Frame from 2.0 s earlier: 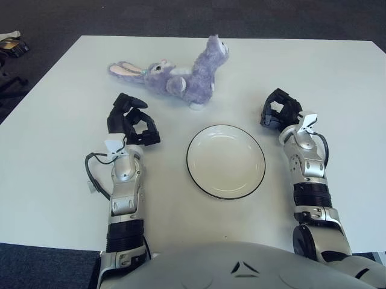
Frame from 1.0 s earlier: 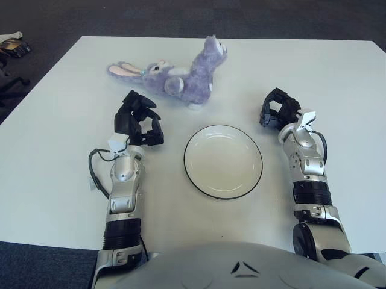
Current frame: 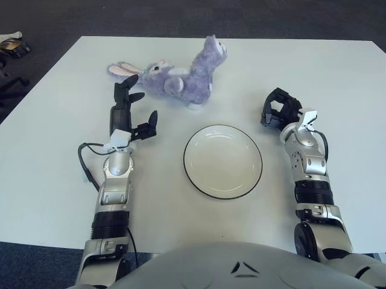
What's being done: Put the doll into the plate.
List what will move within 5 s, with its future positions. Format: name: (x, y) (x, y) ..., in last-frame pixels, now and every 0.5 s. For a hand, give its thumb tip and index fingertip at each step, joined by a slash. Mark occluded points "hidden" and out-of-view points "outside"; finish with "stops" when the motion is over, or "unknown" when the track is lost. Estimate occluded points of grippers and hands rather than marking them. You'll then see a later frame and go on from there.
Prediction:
left robot hand: (156, 111)/(138, 75) (157, 114)/(128, 69) (150, 108)/(121, 52) (148, 105)/(127, 45) (145, 98)/(134, 39) (142, 91)/(142, 32) (141, 91)/(151, 37) (141, 93)/(154, 47) (145, 92)/(158, 51) (150, 91)/(162, 51) (154, 90)/(165, 49)

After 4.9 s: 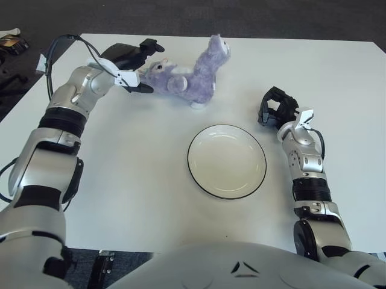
left robot hand: (153, 90)/(164, 50) (156, 88)/(166, 48) (157, 85)/(166, 44) (157, 86)/(166, 44) (157, 89)/(168, 50) (159, 99)/(171, 65) (164, 98)/(175, 66) (167, 98)/(177, 66) (169, 95)/(178, 63) (169, 90)/(176, 53) (169, 88)/(174, 46)

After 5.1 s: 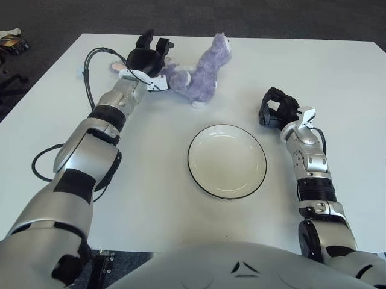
left robot hand: (169, 87)/(174, 45) (169, 94)/(176, 53) (172, 96)/(178, 59) (175, 97)/(180, 64) (178, 95)/(181, 64) (182, 93)/(183, 64) (183, 93)/(183, 65) (182, 94)/(183, 66) stops

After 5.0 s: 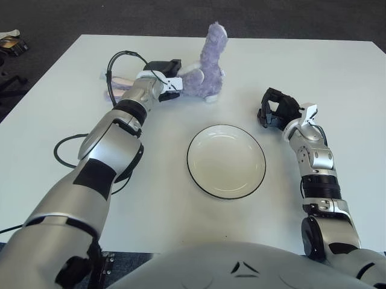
purple plush rabbit: (182, 77) (182, 76) (185, 70) (189, 64) (194, 65) (197, 66) (201, 72) (204, 79) (214, 86) (222, 93) (231, 106)
left robot hand: (179, 95)/(180, 68) (178, 95)/(179, 68) (179, 92)/(181, 62) (180, 89)/(182, 57) (181, 91)/(186, 55) (180, 92)/(188, 54) (178, 94)/(192, 57) (176, 96)/(196, 61) (183, 107)/(205, 70) (189, 115)/(213, 77) (193, 122)/(223, 89)
right robot hand: (263, 104)/(265, 98) (265, 104)/(267, 98) (274, 101)/(277, 96) (283, 99)/(286, 94) (285, 100)/(288, 95) (287, 101)/(290, 96) (286, 100)/(290, 95) stops

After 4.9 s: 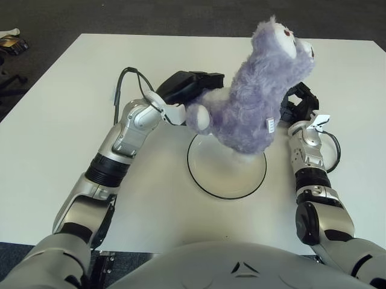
purple plush rabbit: (230, 104) (233, 114) (236, 116) (236, 117) (235, 119) (235, 121) (233, 126) (231, 126) (228, 123) stops
white plate with dark rim: (226, 162) (226, 162) (226, 162) (226, 162) (226, 162) (226, 162) (226, 162) (227, 160) (226, 153) stops
left robot hand: (192, 121)/(223, 87) (195, 124)/(226, 96) (198, 125)/(229, 99) (200, 127)/(229, 100) (200, 129)/(229, 103) (200, 131)/(229, 106) (199, 134)/(228, 109) (199, 135)/(227, 111) (198, 133)/(224, 109) stops

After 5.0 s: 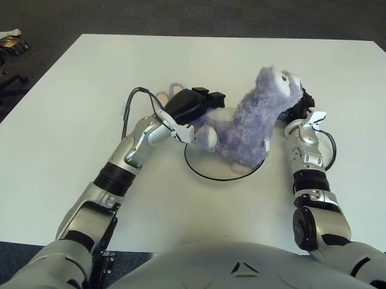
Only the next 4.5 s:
purple plush rabbit: (229, 121) (232, 129) (235, 137) (241, 143) stops
white plate with dark rim: (226, 152) (226, 156) (227, 160) stops
left robot hand: (199, 132)/(224, 108) (201, 138)/(226, 108) (203, 144)/(229, 109) (201, 146)/(232, 105) (198, 148)/(233, 105) (189, 140)/(226, 97) (176, 119)/(202, 73) (175, 104)/(191, 57) (177, 96)/(184, 52) (177, 92)/(180, 63)
right robot hand: (279, 98)/(283, 93) (279, 98)/(283, 93) (279, 98)/(282, 93) (277, 98)/(281, 93) (277, 98)/(281, 93) (277, 98)/(281, 93) (279, 98)/(283, 93) (281, 98)/(284, 93) (286, 99)/(289, 94) (298, 104)/(302, 99)

